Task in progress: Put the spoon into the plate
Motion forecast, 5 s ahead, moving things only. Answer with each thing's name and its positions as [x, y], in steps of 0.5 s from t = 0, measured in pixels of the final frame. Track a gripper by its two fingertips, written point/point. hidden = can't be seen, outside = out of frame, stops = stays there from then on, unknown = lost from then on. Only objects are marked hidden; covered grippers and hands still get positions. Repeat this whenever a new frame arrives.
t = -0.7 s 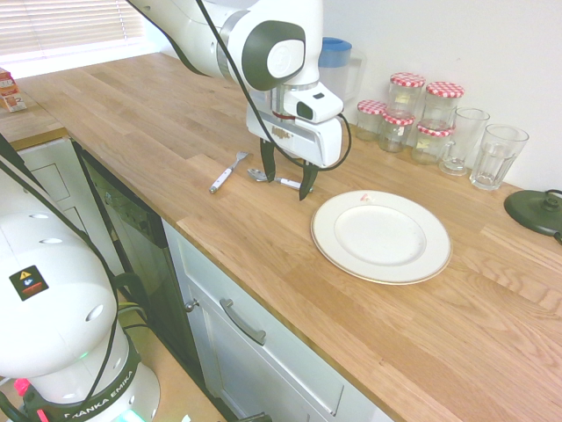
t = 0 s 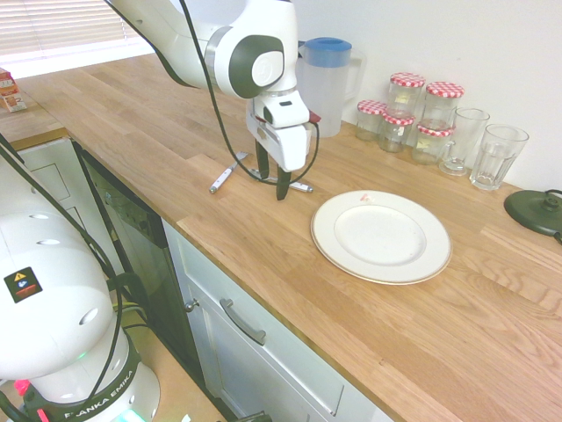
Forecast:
spoon with white handle: [280, 181] [280, 181] [280, 181] [280, 181] [280, 180] [281, 179] [281, 177] [295, 172] [331, 183] [359, 204] [368, 217]
robot gripper: [264, 178]/[280, 199] [283, 175]/[286, 197] [299, 173]/[291, 195] [302, 174]/[294, 193] [301, 177]/[295, 190] [300, 179]/[297, 186] [301, 178]/[298, 184] [315, 173]/[313, 178] [354, 184]/[352, 191] [383, 205]/[382, 213] [391, 217]/[391, 227]

